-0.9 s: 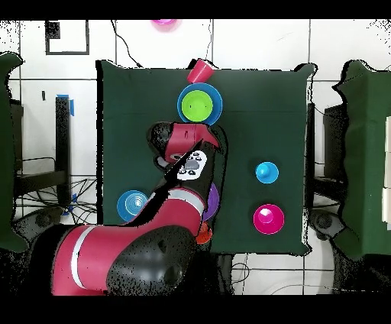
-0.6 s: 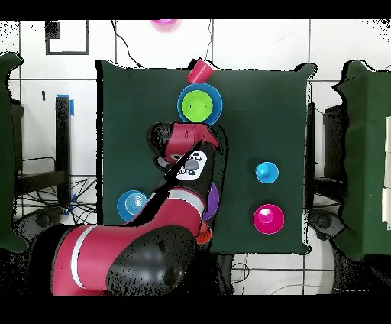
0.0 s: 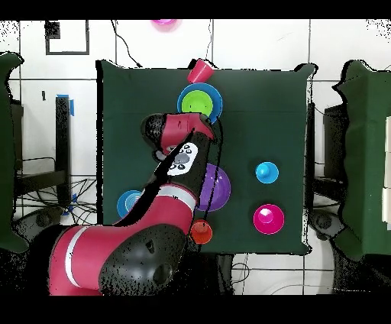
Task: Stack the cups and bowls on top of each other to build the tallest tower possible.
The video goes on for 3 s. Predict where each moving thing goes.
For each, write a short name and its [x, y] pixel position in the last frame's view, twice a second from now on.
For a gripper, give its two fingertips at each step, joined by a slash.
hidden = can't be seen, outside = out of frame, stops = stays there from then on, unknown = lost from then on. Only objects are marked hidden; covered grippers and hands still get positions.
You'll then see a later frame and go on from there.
purple bowl: [206, 188] [199, 174] [209, 161] [228, 158] [236, 159] [239, 148] [239, 130]
gripper: [191, 171]/[191, 171] [188, 153]/[188, 153] [199, 139]/[199, 139] [218, 134]/[218, 134] [223, 133]/[223, 133] [225, 120]/[225, 120] [227, 103]/[227, 103]

